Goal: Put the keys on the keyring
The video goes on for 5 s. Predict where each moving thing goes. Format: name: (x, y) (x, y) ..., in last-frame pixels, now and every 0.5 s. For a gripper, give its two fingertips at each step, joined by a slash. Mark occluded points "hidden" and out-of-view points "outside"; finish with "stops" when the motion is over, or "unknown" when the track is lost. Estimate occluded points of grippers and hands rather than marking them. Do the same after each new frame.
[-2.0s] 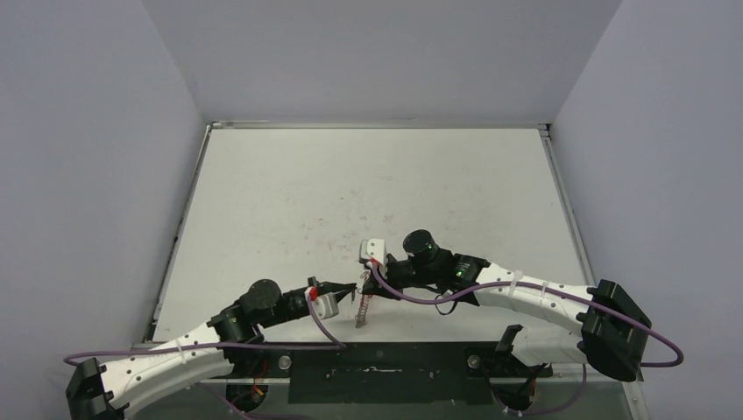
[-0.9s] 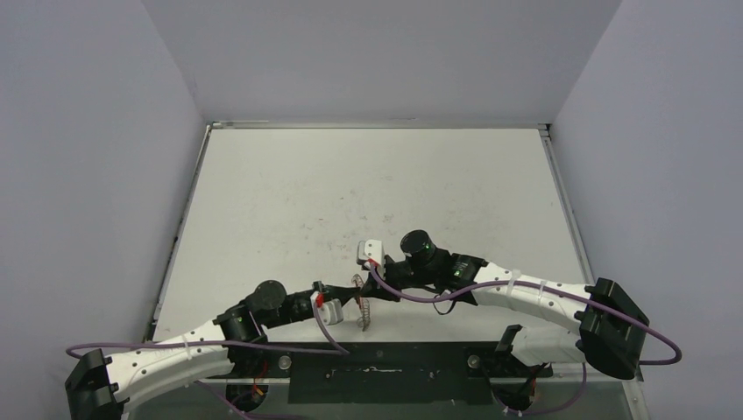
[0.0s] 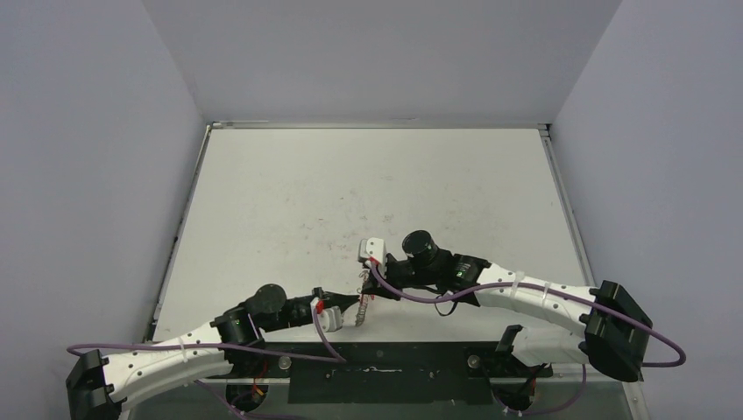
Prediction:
large metal keyring with red section: (363, 299) (368, 302) (372, 305) (377, 305) (375, 310) (383, 302) (392, 294) (395, 295) stops
key with black fob: (356, 298) (343, 310) (337, 315) (337, 315) hidden hidden hidden hidden hidden hidden hidden
robot's left gripper: (360, 296)/(360, 299) (347, 289)/(351, 299) (323, 301)/(333, 305) (316, 315)/(327, 313) (320, 328)/(330, 328) (334, 318)/(345, 323) (338, 320)/(346, 325) (337, 320)/(340, 321) (337, 315)/(339, 316) (328, 316)/(342, 324) (335, 319)/(341, 323)
robot's right gripper: (362, 290)/(362, 288) (367, 292)/(367, 289) (378, 298)/(378, 295) (381, 300)/(380, 297) (381, 301)/(380, 298) (387, 293)/(387, 290) (394, 288)/(395, 286) (395, 290)/(395, 287) stops

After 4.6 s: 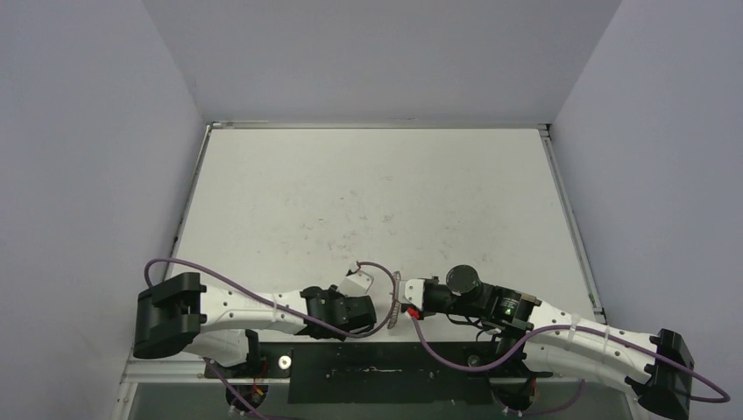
large metal keyring with red section: (395, 299) (393, 300) (392, 301) (391, 302) (390, 302) (382, 299) (374, 296) (372, 298) (369, 300) stops
key with black fob: hidden hidden hidden hidden hidden hidden (346, 280) (352, 281) (358, 282) (357, 295) (355, 310)
robot's left gripper: (329, 318)/(340, 325) (334, 319)/(340, 322) (334, 320)/(339, 323) (332, 314)/(334, 315) (332, 307)/(334, 308) (336, 287)/(338, 287) (343, 273)/(345, 273) (358, 268)/(359, 269) (360, 275)/(361, 277) (364, 290)/(365, 293) (361, 287)/(362, 290)
robot's right gripper: (394, 293)/(394, 291) (395, 295)/(395, 292) (395, 295)/(395, 292) (395, 295)/(395, 293) (393, 296)/(393, 294) (385, 296)/(386, 294) (376, 279)/(376, 277) (368, 283)/(369, 281) (367, 288)/(368, 285) (368, 292)/(369, 289) (369, 295)/(369, 293)

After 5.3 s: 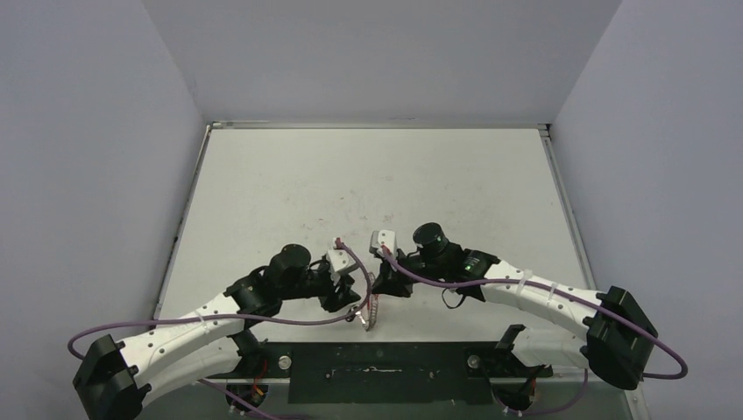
large metal keyring with red section: (371, 301) (384, 295) (396, 284) (411, 276) (411, 275) (412, 276) (412, 276) (411, 280) (399, 291) (382, 297) (373, 299)
key with black fob: (356, 314) (356, 312) (356, 312) (354, 314) (354, 314) (354, 315) (354, 315) (349, 310) (349, 297) hidden (338, 301)
robot's left gripper: (354, 282)/(360, 296) (336, 294)/(349, 299) (342, 287)/(355, 300) (360, 296)/(370, 311) (360, 298)/(366, 307) (358, 296)/(365, 306) (354, 301)/(357, 305) (352, 299)/(354, 301) (344, 279)/(346, 281) (350, 268)/(351, 270) (362, 281)/(363, 283)
robot's right gripper: (372, 289)/(372, 287) (386, 282)/(387, 280) (398, 274)/(399, 272) (414, 268)/(415, 265) (415, 267)/(416, 265) (415, 266)/(417, 264) (415, 266)/(416, 264) (414, 267)/(416, 265) (406, 274)/(407, 272) (379, 288)/(379, 286) (371, 289)/(372, 287)

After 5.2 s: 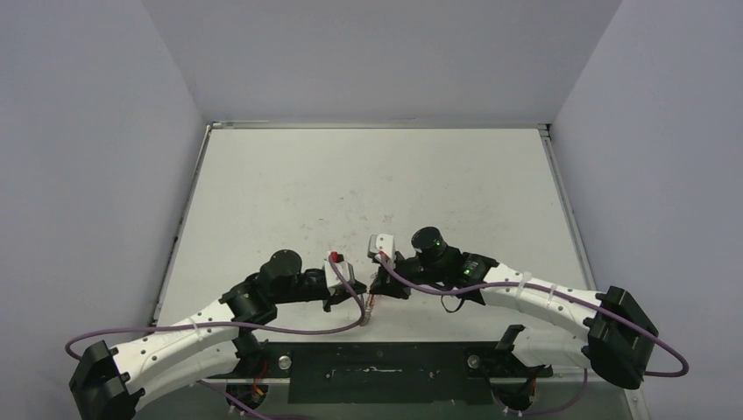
robot's left gripper: (366, 286)/(367, 289) (365, 289)/(365, 292) (369, 292)/(370, 295) (371, 297)/(371, 300) (371, 299)/(371, 302) (368, 303)/(368, 306) (364, 295)/(365, 298) (368, 294)/(368, 297) (370, 295)/(370, 298) (369, 301)/(369, 304) (364, 298)/(364, 301)

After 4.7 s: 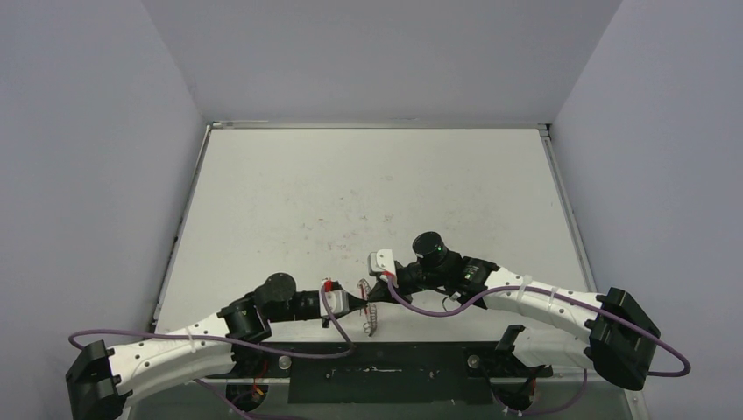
key with black fob: (336, 316) (336, 313) (337, 311) (336, 315) (335, 317) (334, 318) (333, 318) hidden hidden (362, 336) (369, 338)

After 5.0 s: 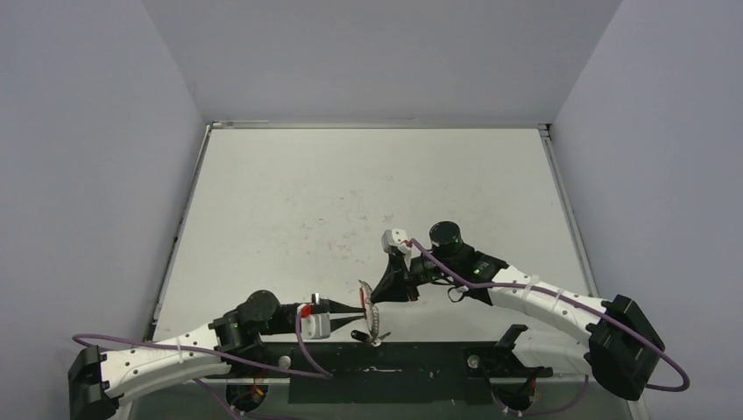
large metal keyring with red section: (369, 310) (386, 284) (387, 275) (378, 268) (386, 280) (393, 298) (396, 306) (395, 305) (393, 304) stops
robot's left gripper: (366, 309)/(366, 315) (356, 259)/(374, 285) (338, 216)/(358, 218) (348, 250)/(354, 264) (367, 255)/(364, 283) (385, 276)/(373, 286) (387, 278)/(374, 280) (384, 278)/(374, 278) (390, 285)/(376, 284) (394, 289)/(383, 287) (397, 291)/(389, 289)
robot's right gripper: (371, 298)/(371, 296) (391, 273)/(391, 271) (390, 266)/(390, 264) (377, 260)/(377, 257) (389, 273)/(388, 271) (392, 286)/(390, 285) stops

